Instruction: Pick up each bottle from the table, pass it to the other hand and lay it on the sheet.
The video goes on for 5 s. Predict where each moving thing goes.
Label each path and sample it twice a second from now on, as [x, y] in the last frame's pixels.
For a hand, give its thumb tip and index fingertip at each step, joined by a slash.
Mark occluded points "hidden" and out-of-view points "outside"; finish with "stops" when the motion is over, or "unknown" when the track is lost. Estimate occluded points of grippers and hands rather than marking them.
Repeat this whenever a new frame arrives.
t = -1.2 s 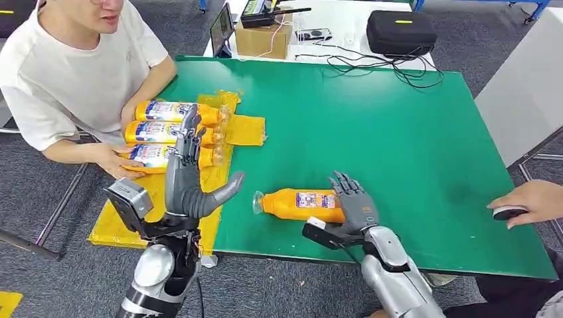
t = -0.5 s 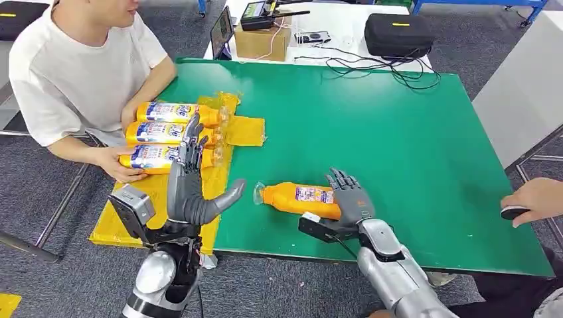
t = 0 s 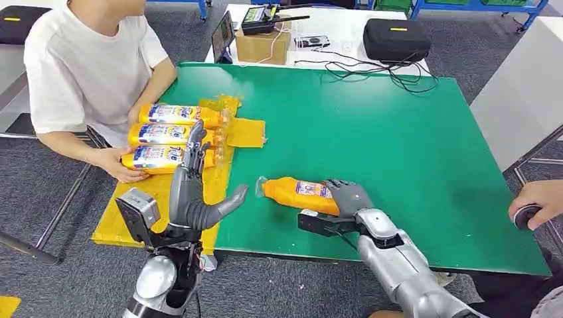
orange detergent bottle: [305, 195] [297, 190] [304, 167] [289, 167] [258, 184] [227, 201] [223, 207] [215, 212] [222, 180] [224, 153] [212, 182]
left robot hand: [245, 186]/[201, 120] [244, 186]/[201, 123] [244, 191]/[201, 139] [251, 203]/[210, 149] [263, 220]/[227, 156] [275, 237]/[243, 162] [268, 238]/[255, 173] [255, 242]/[251, 188] [246, 207]/[227, 160] [230, 177]/[209, 134] [209, 195]/[202, 161]
right robot hand: [317, 215]/[325, 183] [317, 217]/[317, 183] [308, 204]/[323, 165] [293, 210]/[309, 163] [274, 231]/[280, 175] [254, 253]/[251, 187] [252, 256]/[246, 189] [244, 264]/[236, 191] [239, 271]/[239, 198] [241, 267]/[242, 198] [251, 265]/[249, 199]
human hand of person in white shirt on the left: [135, 149]/[145, 173] [106, 84]/[118, 106] [111, 103]/[118, 119] [119, 115]/[123, 129] [122, 109]/[127, 123] [126, 103]/[130, 117] [130, 99]/[133, 112] [136, 98]/[138, 110] [137, 104]/[140, 115] [138, 103]/[142, 111] [151, 62]/[159, 67]
human hand of person in white shirt on the right: [138, 119]/[132, 137] [137, 118]/[131, 137] [135, 115]/[130, 132] [135, 113]/[129, 128] [135, 113]/[129, 127] [135, 112]/[128, 126] [135, 112]/[128, 125] outside outside outside [132, 114]/[126, 129]
second person's hand: [530, 228]/[510, 217] [555, 203]/[546, 192] outside outside outside outside outside outside outside outside outside

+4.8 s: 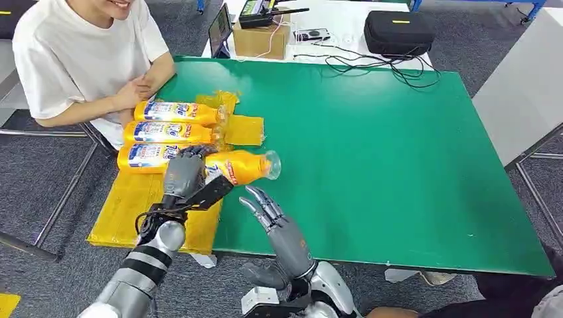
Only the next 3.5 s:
orange detergent bottle: [225, 169] [192, 202] [189, 207] [204, 193] [211, 199] stops
left robot hand: [220, 183]/[209, 148] [194, 213]/[190, 180] [195, 217]/[193, 185] [214, 211]/[205, 170] [227, 229]/[220, 177] [217, 199]/[186, 150] [206, 180]/[157, 135] [196, 200]/[147, 162]
right robot hand: [242, 265]/[240, 199] [265, 265]/[261, 199] [272, 265]/[267, 198] [270, 261]/[265, 196] [270, 262]/[265, 197] [266, 257]/[283, 192] [272, 250]/[312, 190] [306, 236]/[366, 192]
human hand of person in white shirt on the left: [144, 76]/[150, 86] [161, 40]/[171, 39] [209, 38]/[216, 33] [212, 42]/[222, 40] stops
human hand of person in white shirt on the right: [133, 114]/[126, 129] [132, 114]/[126, 129] [139, 105]/[130, 126] stops
second person's hand: outside outside outside [530, 301]/[494, 293] [531, 307]/[523, 316] outside outside [552, 250]/[545, 241]

